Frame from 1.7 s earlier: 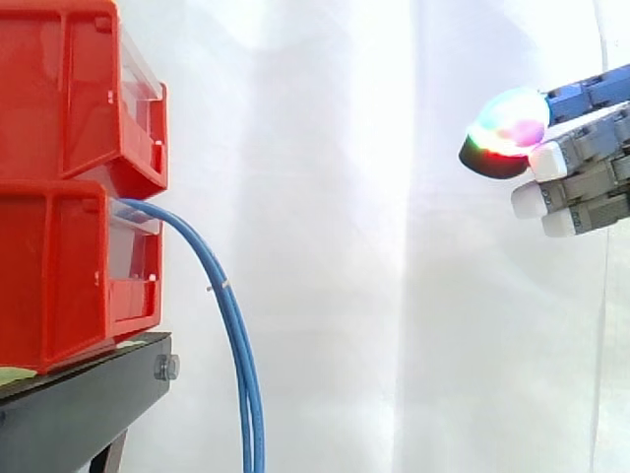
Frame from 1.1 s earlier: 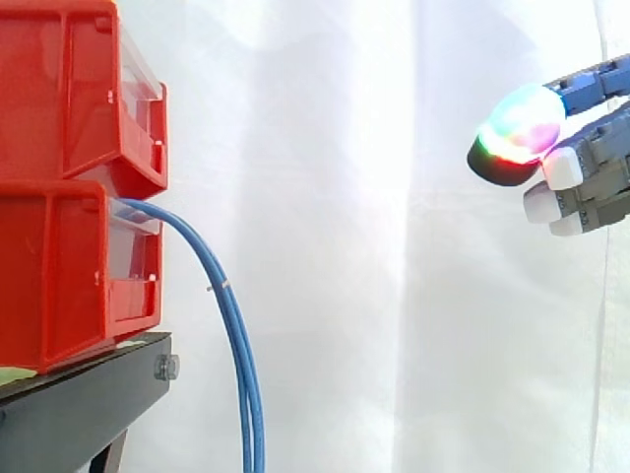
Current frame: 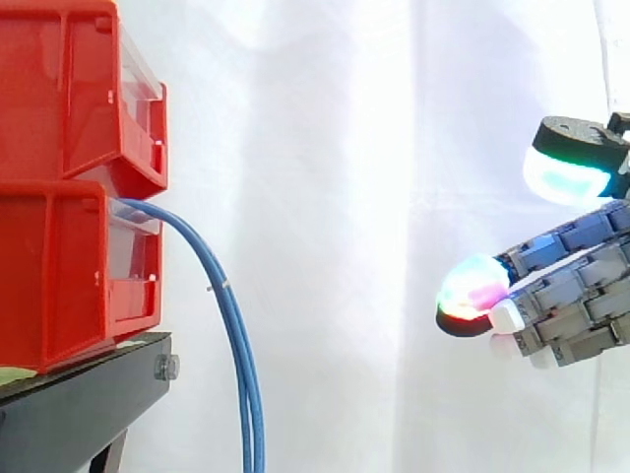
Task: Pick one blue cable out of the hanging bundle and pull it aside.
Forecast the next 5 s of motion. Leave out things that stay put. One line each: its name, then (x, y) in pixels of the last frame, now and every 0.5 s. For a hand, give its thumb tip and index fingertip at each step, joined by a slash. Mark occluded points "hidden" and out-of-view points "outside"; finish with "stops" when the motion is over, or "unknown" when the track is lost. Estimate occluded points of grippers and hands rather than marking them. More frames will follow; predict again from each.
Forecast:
five-fingered robot hand: (544, 180)/(461, 294) (516, 202)/(433, 309) (488, 224)/(405, 324) (438, 275)/(365, 365) (382, 317)/(305, 399) (335, 335)/(260, 413) (281, 369)/(206, 446) (263, 369)/(185, 450) (252, 352)/(174, 436) (243, 339)/(166, 431) (249, 331)/(170, 431)

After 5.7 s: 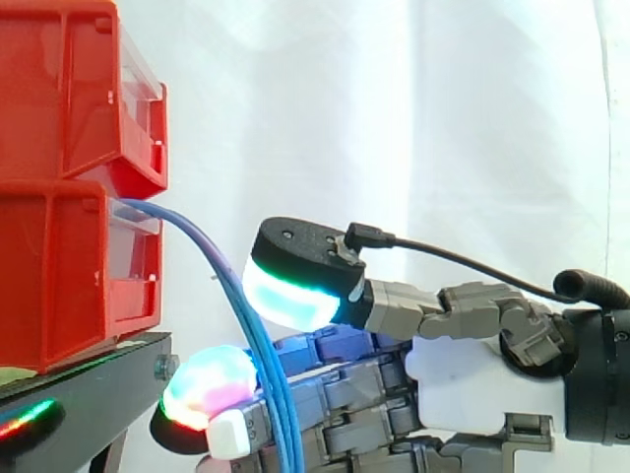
blue cable: (244, 298) (255, 294) (265, 291) (276, 287) (285, 275) (306, 258) (315, 259) (316, 258) (317, 255) stops
blue cable with small tie: (239, 299) (250, 295) (261, 292) (270, 288) (279, 278) (299, 262) (310, 261) (313, 259) (313, 257) (313, 256) (317, 253)
blue cable: (239, 300) (249, 297) (260, 294) (269, 292) (276, 283) (295, 271) (297, 275) (273, 283) (245, 292) (226, 299) (230, 299)
five-fingered robot hand: (263, 295)/(193, 389) (267, 264)/(200, 354) (271, 234)/(208, 318) (273, 228)/(214, 304) (273, 232)/(219, 286) (289, 213)/(243, 256) (296, 217)/(266, 253) (299, 214)/(272, 247) (302, 207)/(275, 240) (305, 202)/(277, 235) (308, 200)/(281, 230)

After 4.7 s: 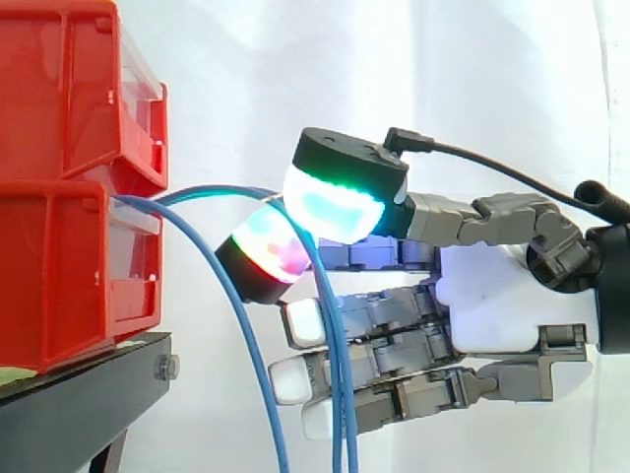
blue cable: (314, 252) (321, 252) (319, 246) (325, 250) (331, 255) (337, 257) (342, 257) (338, 263) (340, 265) (342, 270) (340, 293)
blue cable with small tie: (312, 256) (321, 251) (317, 251) (316, 253) (315, 255) (306, 262) (292, 271) (291, 279) (294, 282) (289, 286) (251, 302)
blue cable: (236, 301) (225, 299) (230, 300) (230, 299) (229, 299) (227, 299) stops
five-fingered robot hand: (303, 205)/(277, 236) (311, 197)/(285, 226) (316, 219)/(279, 228) (314, 218)/(281, 235) (311, 217)/(284, 242) (313, 220)/(283, 245) (319, 226)/(279, 245) (313, 200)/(282, 255) (311, 205)/(286, 258) (316, 227)/(297, 268) (348, 275)/(329, 314)

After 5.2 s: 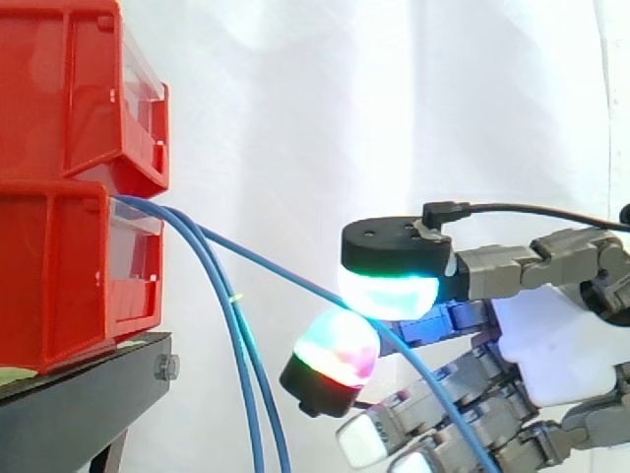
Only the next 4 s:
blue cable: (340, 302) (382, 272) (400, 259) (382, 270) (363, 292) (353, 305) stops
five-fingered robot hand: (361, 295)/(342, 333) (390, 257)/(370, 296) (413, 250)/(388, 285) (425, 288)/(390, 313) (448, 330)/(409, 351) (462, 353)/(422, 374) (464, 357)/(424, 379) stops

